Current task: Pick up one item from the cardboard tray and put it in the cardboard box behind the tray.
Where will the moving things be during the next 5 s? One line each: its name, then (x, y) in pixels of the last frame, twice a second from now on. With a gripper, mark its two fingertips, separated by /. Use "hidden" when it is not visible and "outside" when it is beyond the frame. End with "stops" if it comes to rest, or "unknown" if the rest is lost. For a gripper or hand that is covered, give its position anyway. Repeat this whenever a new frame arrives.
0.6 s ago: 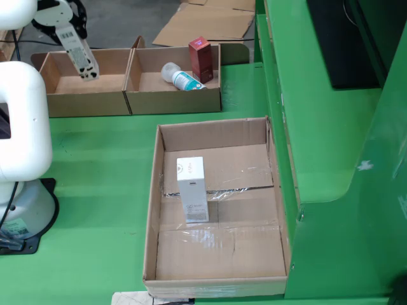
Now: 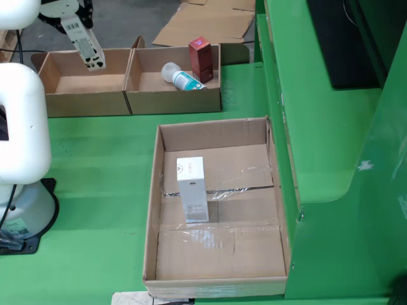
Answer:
white carton with black spots: (83, 42) (83, 34) (83, 27) (86, 34) (90, 62) (91, 76) (91, 76) (91, 76) (91, 76) stops
robot's right gripper: (75, 32)/(94, 27) (67, 4)/outside (70, 5)/(89, 0) (77, 21)/(95, 16) (84, 54)/(102, 50) (86, 69)/(104, 65) (86, 69)/(104, 65) (86, 69)/(104, 65) (79, 69)/(109, 62) (70, 67)/(114, 58) (69, 67)/(114, 57)

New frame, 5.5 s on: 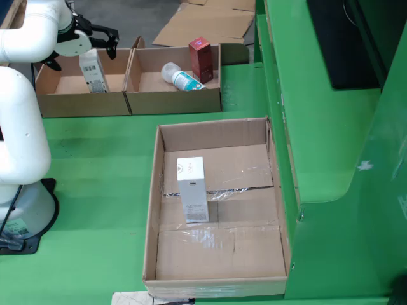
robot's right gripper: (69, 67)/(114, 57) (69, 67)/(114, 57) (69, 67)/(114, 57) (69, 61)/(115, 52) (74, 59)/(119, 46) (76, 59)/(120, 43) (76, 56)/(119, 36) (71, 28)/(113, 5) outside outside outside

